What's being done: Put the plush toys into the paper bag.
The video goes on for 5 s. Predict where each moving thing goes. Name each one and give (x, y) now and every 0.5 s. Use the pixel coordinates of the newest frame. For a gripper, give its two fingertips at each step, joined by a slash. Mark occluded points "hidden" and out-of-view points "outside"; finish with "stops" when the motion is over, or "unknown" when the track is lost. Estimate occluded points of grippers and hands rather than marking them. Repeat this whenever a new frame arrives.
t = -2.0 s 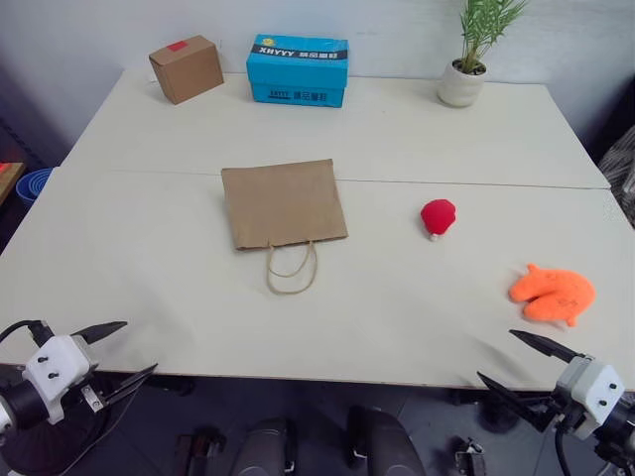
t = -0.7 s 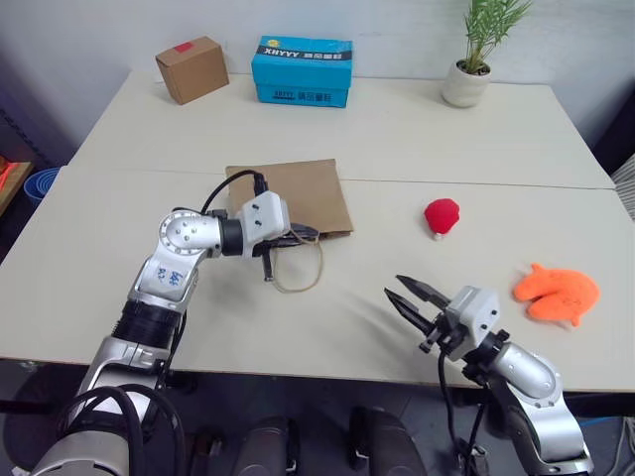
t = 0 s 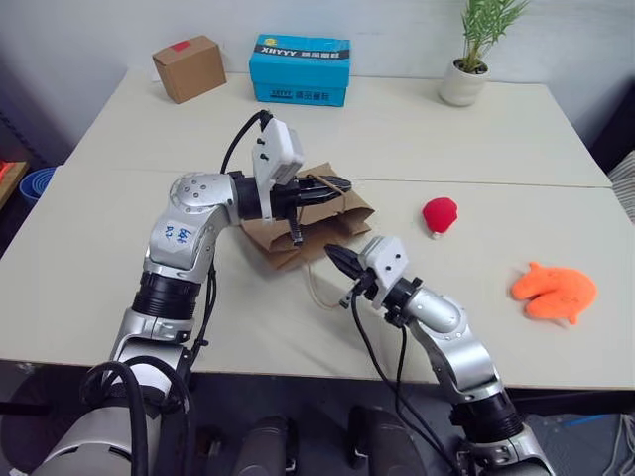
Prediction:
brown paper bag: (303, 214) (302, 217) (302, 218) (302, 219) (303, 218) (301, 218) (298, 218) (305, 229) (312, 236) (319, 242) (315, 237)
orange plush toy: (555, 293) (555, 293) (555, 293) (555, 293) (555, 293) (555, 293) (555, 293) (557, 293) (559, 294) (562, 296) (458, 277)
left gripper: (351, 183)/(348, 189) (307, 262)/(306, 292) (320, 239)/(318, 259) (333, 216)/(331, 226) (337, 182)/(335, 187) (334, 140)/(333, 145) (330, 98)/(330, 103) (343, 133)/(343, 138) (352, 153)/(352, 158) (360, 173)/(361, 178) (348, 160)/(349, 165)
right gripper: (327, 244)/(324, 248) (337, 264)/(334, 268) (339, 268)/(336, 272) (340, 273)/(337, 277) (330, 265)/(327, 268) (323, 256)/(320, 260) (316, 247)/(313, 252) (383, 257)/(377, 263) (470, 271)/(458, 279) (556, 285)/(540, 295) (469, 262)/(455, 272)

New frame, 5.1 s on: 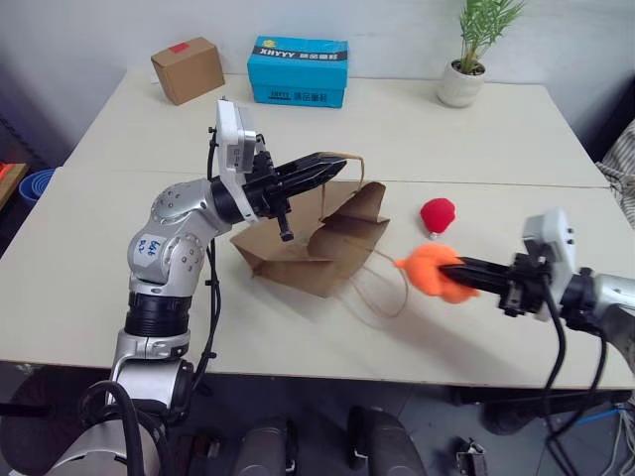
brown paper bag: (314, 236) (317, 243) (319, 246) (317, 249) (310, 250) (313, 251) (312, 251) (310, 251) (307, 250) (320, 246) (362, 229)
orange plush toy: (438, 274) (335, 261) (325, 258) (319, 259) (312, 261) (314, 262) (316, 262) (317, 263) (313, 261) (316, 254) (351, 233)
red plush toy: (438, 216) (443, 217) (442, 217) (440, 217) (434, 214) (420, 233) (378, 259) (338, 247) (331, 248) (336, 243) (367, 223)
left gripper: (345, 158)/(346, 163) (359, 165)/(360, 170) (354, 163)/(355, 167) (344, 166)/(346, 171) (345, 169)/(347, 174) (349, 170)/(351, 175) (356, 173)/(358, 178) (362, 175)/(363, 180) (358, 172)/(359, 177) (357, 167)/(360, 174) (351, 152)/(356, 167)
right gripper: (451, 258)/(438, 268) (334, 247)/(324, 256) (377, 236)/(359, 258) (471, 228)/(437, 254) (469, 214)/(441, 230) (424, 225)/(414, 233) (383, 245)/(373, 259) (356, 234)/(341, 257) (400, 265)/(385, 285) (375, 278)/(373, 281) (419, 227)/(415, 230)

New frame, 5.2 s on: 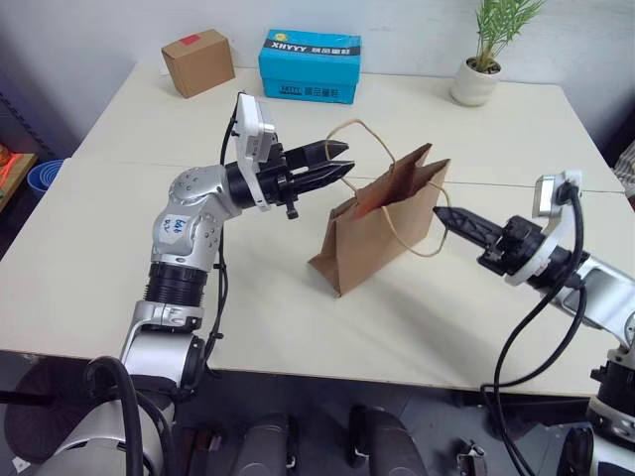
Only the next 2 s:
left gripper: (348, 146)/(355, 164) (319, 182)/(332, 223) (330, 207)/(353, 248) (346, 225)/(361, 243) (353, 236)/(359, 240)
right gripper: (437, 207)/(433, 209) (487, 222)/(466, 251) (518, 252)/(486, 299) (518, 263)/(482, 314) (517, 260)/(477, 314)

